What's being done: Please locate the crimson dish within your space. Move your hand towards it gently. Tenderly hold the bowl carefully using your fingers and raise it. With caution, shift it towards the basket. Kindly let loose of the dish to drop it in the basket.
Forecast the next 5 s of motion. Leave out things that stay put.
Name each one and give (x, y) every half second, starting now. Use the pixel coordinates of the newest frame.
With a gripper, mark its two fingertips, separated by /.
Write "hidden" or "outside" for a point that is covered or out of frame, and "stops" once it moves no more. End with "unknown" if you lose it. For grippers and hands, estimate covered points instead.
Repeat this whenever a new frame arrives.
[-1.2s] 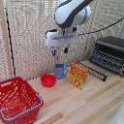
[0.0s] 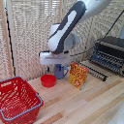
red bowl: (48, 81) (48, 81) (48, 81) (48, 81) (46, 81) (45, 72) (41, 63) (34, 55) (21, 59) (16, 74) (13, 92)
orange and yellow cereal box: (78, 76) (78, 76) (83, 78) (85, 79) stops
gripper: (60, 70)/(50, 71) (60, 77)/(50, 78) (61, 82)/(52, 83) (57, 85)/(54, 85) (55, 81)/(55, 81) (54, 71)/(54, 71) (50, 62)/(49, 62) (44, 55)/(44, 55) (34, 55)/(33, 55) (21, 71)/(21, 71) (20, 78)/(20, 78)

